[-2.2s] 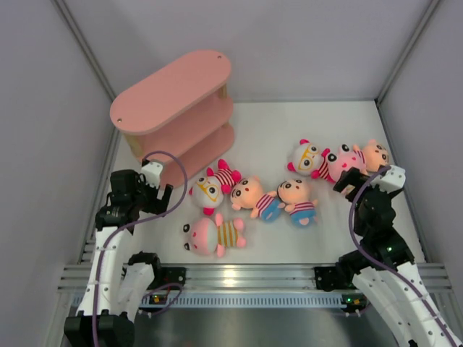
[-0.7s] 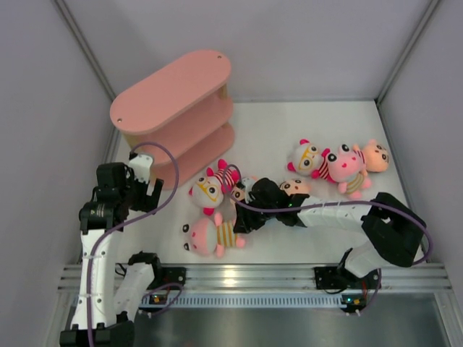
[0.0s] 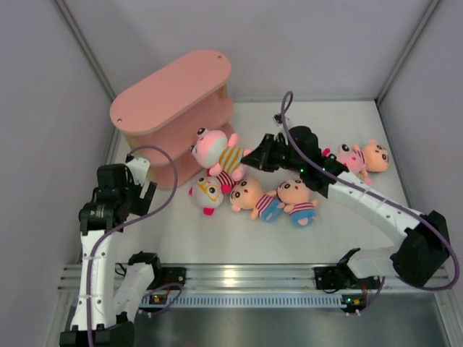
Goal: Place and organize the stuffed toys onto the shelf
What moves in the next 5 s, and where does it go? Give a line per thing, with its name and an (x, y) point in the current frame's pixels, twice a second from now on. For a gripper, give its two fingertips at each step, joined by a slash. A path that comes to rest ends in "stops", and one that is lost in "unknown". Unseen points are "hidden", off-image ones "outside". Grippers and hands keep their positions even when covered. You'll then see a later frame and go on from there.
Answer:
pink frog plush with yellow stripes: (218, 153) (209, 118) (203, 100) stops
pink frog plush with yellow stripes: (347, 169) (347, 169) (347, 169) (347, 169) (347, 169) (345, 167) (338, 161) (331, 153) (323, 145) (284, 137) (209, 139)
white and pink plush with yellow glasses: (312, 160) (312, 160) (312, 160) (312, 160) (312, 160) (310, 159) (305, 154) (301, 150) (297, 147) stops
robot's left gripper: (114, 194)/(142, 203) (115, 196)/(143, 206) (115, 198)/(143, 208) (116, 198)/(143, 209) (117, 198)/(145, 208) (121, 198)/(147, 210) (122, 198)/(148, 210) (124, 199)/(150, 210) (125, 197)/(151, 209) (127, 190)/(154, 201) (116, 193)/(145, 203)
robot's right gripper: (243, 160)/(244, 160) (228, 125)/(229, 126) (220, 110)/(221, 111) (233, 107)/(247, 116) (368, 152)/(383, 169) (360, 184)/(367, 202) (347, 175)/(351, 183) (337, 173)/(339, 177) (340, 165)/(340, 166) (309, 145)/(310, 145) (224, 146)/(225, 146)

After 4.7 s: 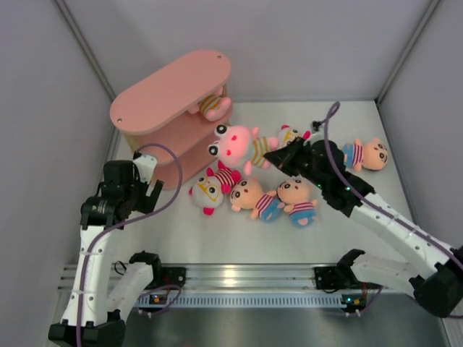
pink frog plush with yellow stripes: (241, 147) (188, 132) (181, 126) (173, 124) (171, 122) (171, 122) (171, 122) (171, 122) (171, 122) hidden (171, 122)
boy doll with blue shorts: (297, 201) (297, 201) (297, 201) (297, 201) (297, 201) (297, 201) (298, 197) (303, 171) (230, 137) (180, 130) (173, 123)
robot's left gripper: (122, 191)/(149, 201) (115, 194)/(144, 204) (116, 195)/(144, 205) (116, 196)/(144, 206) (116, 196)/(144, 206) (122, 197)/(150, 208) (139, 198)/(163, 210) (153, 179)/(175, 197) (153, 144)/(176, 165) (153, 127)/(177, 148) (161, 125)/(161, 125)
robot's right gripper: (267, 154)/(267, 154) (209, 139)/(209, 140) (196, 134)/(197, 135) (190, 132)/(192, 135) (189, 134)/(194, 140) (247, 162)/(260, 166) (296, 199)/(311, 209) (311, 190)/(311, 190) (241, 123)/(241, 122) (187, 137)/(188, 136) (180, 131)/(181, 131)

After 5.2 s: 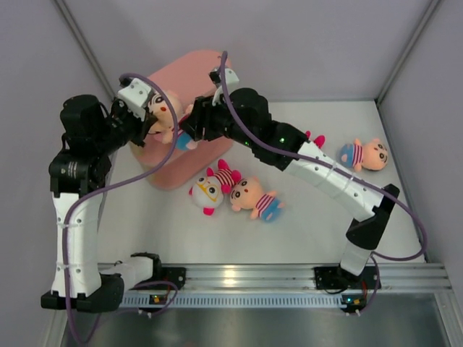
boy doll with blue shorts: (171, 119) (156, 91) (145, 95) (143, 100) (147, 94) (153, 93) stops
boy doll with blue shorts: (255, 199) (255, 199) (255, 199) (255, 199) (255, 199) (254, 198) (252, 195) (267, 170) (261, 72) (203, 55) (187, 59)
robot's left gripper: (156, 116)/(156, 116) (135, 88)/(135, 88) (117, 98)/(117, 98) (122, 97)/(123, 98) (106, 91)/(124, 104) (105, 100)/(125, 113) (109, 118)/(132, 131) (111, 122)/(134, 135) (110, 121)/(133, 134) (114, 121)/(136, 133) (117, 120)/(139, 134)
robot's right gripper: (180, 125)/(193, 121) (223, 136)/(240, 132) (227, 141)/(243, 137) (241, 152)/(257, 149) (251, 161)/(270, 158) (269, 193)/(287, 191) (264, 209)/(277, 209) (280, 193)/(280, 193) (280, 84)/(280, 85) (209, 77)/(210, 77) (198, 82)/(198, 82)

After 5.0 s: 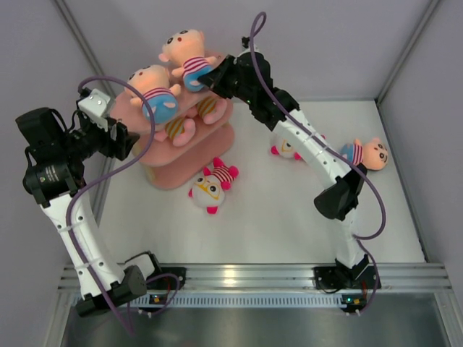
boy doll with blue shorts: (153, 93) (146, 96) (145, 97) stops
boy doll with blue shorts: (188, 59) (176, 67) (179, 69) (179, 72) stops
boy doll with blue shorts: (365, 155) (365, 155) (365, 155) (365, 155) (365, 155) (365, 155) (365, 153) (360, 136) (350, 106) (292, 86) (207, 136)
robot's left gripper: (116, 120)/(139, 134) (116, 121)/(139, 135) (116, 122)/(138, 136) (116, 123)/(139, 136) (110, 125)/(134, 138) (102, 132)/(128, 142) (96, 130)/(123, 139) (93, 126)/(121, 134) (96, 126)/(123, 135) (112, 130)/(141, 145) (140, 129)/(162, 153)
robot's right gripper: (199, 81)/(199, 81) (184, 91)/(185, 91) (193, 89)/(194, 89) (187, 92)/(197, 96) (211, 83)/(233, 86) (360, 132)/(374, 150) (348, 150)/(357, 168) (354, 158)/(355, 160) (360, 148)/(360, 149) (298, 107)/(299, 107) (233, 145)/(234, 144)

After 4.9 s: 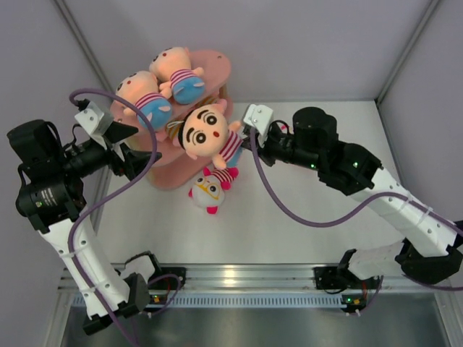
boy doll with blue shorts: (211, 135) (180, 145) (179, 145) (178, 145) (180, 147) (179, 147) (177, 146) (191, 110) (206, 72) (217, 41) (209, 48)
robot's left gripper: (138, 129)/(160, 152) (148, 133)/(166, 160) (141, 129)/(162, 153) (148, 134)/(162, 153) (155, 143)/(156, 143) (156, 143)/(156, 143) (154, 141)/(156, 143) (129, 123)/(155, 144) stops
robot's right gripper: (241, 142)/(241, 142) (209, 152)/(209, 151) (209, 151)/(209, 150) (205, 147)/(205, 146) (214, 179)/(222, 145) (208, 177)/(216, 140) (193, 161)/(193, 159) (237, 75)/(238, 73) (237, 74)/(237, 73) (223, 65)/(224, 64) (213, 77)/(221, 69)

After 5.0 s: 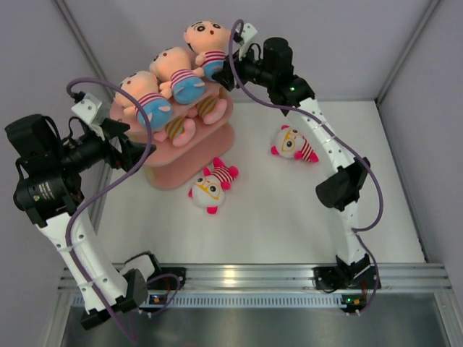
white and pink plush with yellow glasses: (213, 186) (213, 186) (213, 186) (213, 186) (213, 186) (213, 189) (214, 189) (218, 187) (219, 139) (209, 135) (203, 135)
robot's left gripper: (130, 125)/(155, 145) (131, 126)/(155, 146) (130, 128)/(155, 147) (122, 131)/(150, 147) (103, 166)/(135, 173) (108, 194)/(138, 199) (107, 194)/(137, 198) (108, 193)/(138, 198) (108, 189)/(138, 195) stops
robot's right gripper: (212, 77)/(222, 68) (212, 77)/(227, 63) (212, 78)/(231, 64) (252, 76)/(277, 60) (241, 147)/(252, 141) (218, 165)/(228, 161) (222, 188)/(228, 186) (230, 183)/(231, 184) (238, 141)/(238, 142) (227, 143)/(227, 144) (217, 144)/(218, 150)

